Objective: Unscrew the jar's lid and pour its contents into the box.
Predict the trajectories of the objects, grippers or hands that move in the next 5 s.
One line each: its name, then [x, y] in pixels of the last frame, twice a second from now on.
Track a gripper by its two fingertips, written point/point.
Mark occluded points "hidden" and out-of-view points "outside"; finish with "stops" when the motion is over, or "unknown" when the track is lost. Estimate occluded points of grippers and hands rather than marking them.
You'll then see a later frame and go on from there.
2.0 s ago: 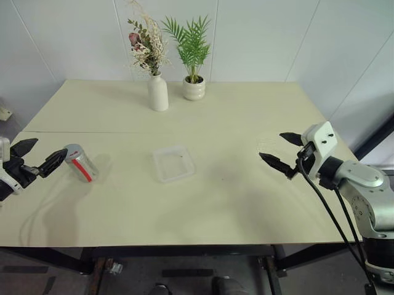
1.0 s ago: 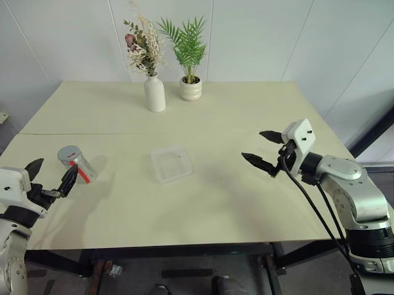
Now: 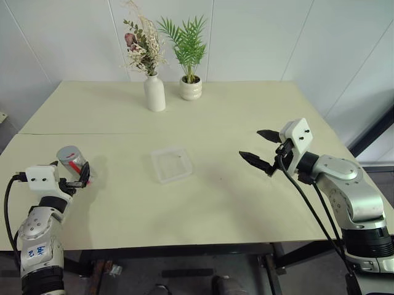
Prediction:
silver jar with red stripe: [78, 165] [78, 165] [78, 165] [78, 165] [95, 156] [120, 144] [158, 144] [177, 149] [179, 153] [181, 154] [182, 157]
gray lid with red mark: [70, 154] [70, 154] [70, 154] [70, 154] [88, 143] [114, 130] [154, 129] [174, 132] [176, 136] [179, 138] [180, 142]
left gripper: [58, 161]/[87, 162] [67, 157]/[94, 156] [67, 157]/[91, 157] [68, 156]/[93, 155] [84, 146]/[107, 147] [110, 133]/[132, 137] [154, 132]/[170, 141] [176, 135]/[189, 147] [178, 140]/[190, 153] [181, 142]/[192, 156] [182, 146]/[192, 160]
right gripper: [256, 132]/[238, 152] [256, 132]/[238, 152] [255, 130]/[238, 150] [253, 131]/[236, 151] [253, 129]/[235, 150] [248, 123]/[229, 145] [225, 115]/[203, 134] [201, 108]/[177, 128] [183, 112]/[161, 133] [174, 122]/[154, 144] [174, 124]/[153, 146]

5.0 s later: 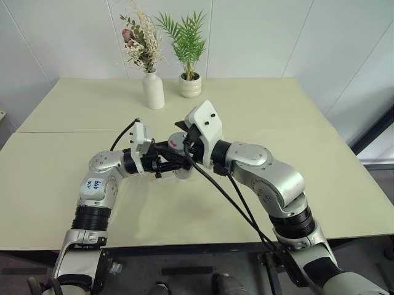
silver jar with red stripe: [182, 157] [182, 157] [185, 161] [190, 166] [192, 167] [194, 164] [192, 165] [194, 166] [194, 167] [193, 166] [192, 165]
gray lid with red mark: [180, 142] [180, 141] [183, 145] [190, 151] [193, 152] [193, 148] [192, 149] [193, 151] [194, 151] [193, 150] [190, 149]
left gripper: [182, 146]/[192, 160] [182, 145]/[192, 160] [185, 149]/[195, 164] [193, 153]/[201, 170] [195, 154]/[204, 171] [196, 152]/[206, 168] [194, 152]/[204, 170] [195, 153]/[205, 171] [196, 153]/[206, 171] [195, 152]/[205, 170] [193, 151]/[203, 168]
right gripper: [174, 124]/[153, 146] [173, 127]/[157, 144] [173, 130]/[161, 149] [175, 138]/[169, 160] [177, 140]/[172, 162] [172, 135]/[167, 170] [167, 131]/[162, 170] [170, 133]/[164, 168] [174, 135]/[167, 166] [182, 133]/[175, 163] [194, 132]/[188, 162]

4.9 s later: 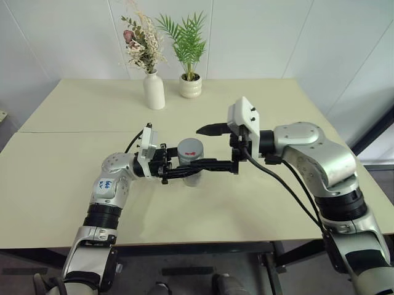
right gripper: [196, 132]/[190, 162] [188, 132]/[182, 163] [178, 130]/[173, 160] [179, 129]/[172, 158] [186, 130]/[178, 159] [207, 127]/[198, 155] [207, 132]/[199, 161] [192, 126]/[182, 154] [179, 124]/[170, 153] [179, 125]/[170, 154] [185, 126]/[177, 155]

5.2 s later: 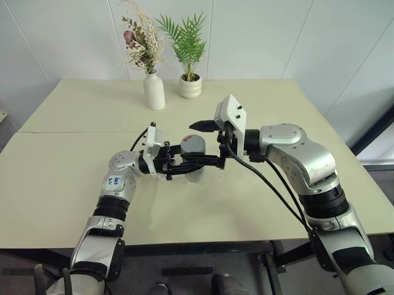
right gripper: [188, 127]/[180, 155] [193, 127]/[185, 155] [201, 126]/[192, 154] [209, 124]/[199, 151] [210, 125]/[199, 153] [204, 123]/[192, 151] [189, 123]/[175, 151] [186, 126]/[172, 152] [184, 130]/[172, 153] [184, 133]/[174, 152] [186, 133]/[178, 152]

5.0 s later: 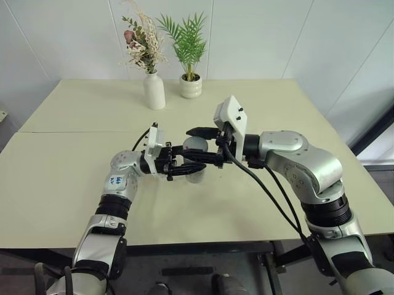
silver jar with red stripe: [195, 162] [197, 159] [197, 155] [196, 152] [196, 149] [197, 153] [203, 167] [198, 138] [164, 125] [146, 126] [137, 126]
gray lid with red mark: [195, 146] [198, 142] [198, 138] [198, 135] [198, 130] [201, 119] [220, 83] [246, 97] [249, 155] [248, 175] [249, 178]
left gripper: [196, 149]/[207, 165] [198, 145]/[209, 162] [197, 142]/[209, 159] [197, 138]/[209, 156] [196, 135]/[209, 151] [198, 140]/[209, 156] [206, 156]/[214, 174] [199, 127]/[211, 142] [163, 115]/[177, 126] [144, 116]/[159, 126] [137, 115]/[151, 127]
right gripper: [186, 133]/[178, 152] [187, 129]/[182, 150] [186, 125]/[182, 146] [186, 122]/[182, 142] [185, 117]/[182, 137] [189, 105]/[184, 126] [209, 65]/[200, 89] [240, 81]/[227, 100] [248, 144]/[235, 154] [250, 156]/[237, 169] [254, 144]/[241, 165]

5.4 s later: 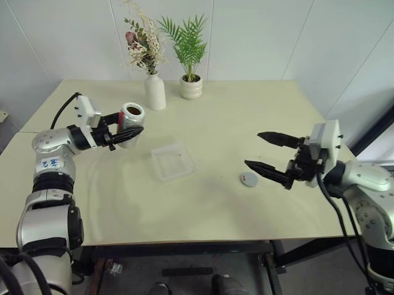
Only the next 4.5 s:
silver jar with red stripe: [130, 125] [150, 125] [158, 115] [168, 117] [168, 115] [127, 131] [129, 148] [122, 155] [118, 157] [120, 160]
gray lid with red mark: [249, 179] [250, 180] [251, 180] [256, 182] [252, 180] [251, 178] [250, 179] [241, 177] stops
small brown pellet: hidden hidden hidden [186, 170] [182, 170] [182, 169] [181, 170] [174, 172] stops
left gripper: [130, 114]/[144, 128] [155, 115]/[160, 133] [164, 111]/[171, 122] [174, 114]/[183, 122] [171, 104]/[174, 121] [118, 124]/[139, 125] [120, 140]/[140, 142] [114, 148]/[134, 152] [112, 158]/[134, 167] [98, 166]/[111, 183]
right gripper: [257, 134]/[244, 161] [261, 137]/[248, 163] [266, 135]/[252, 161] [267, 134]/[253, 160] [266, 135]/[253, 162] [265, 132]/[253, 160] [265, 134]/[253, 161] [262, 134]/[252, 162] stops

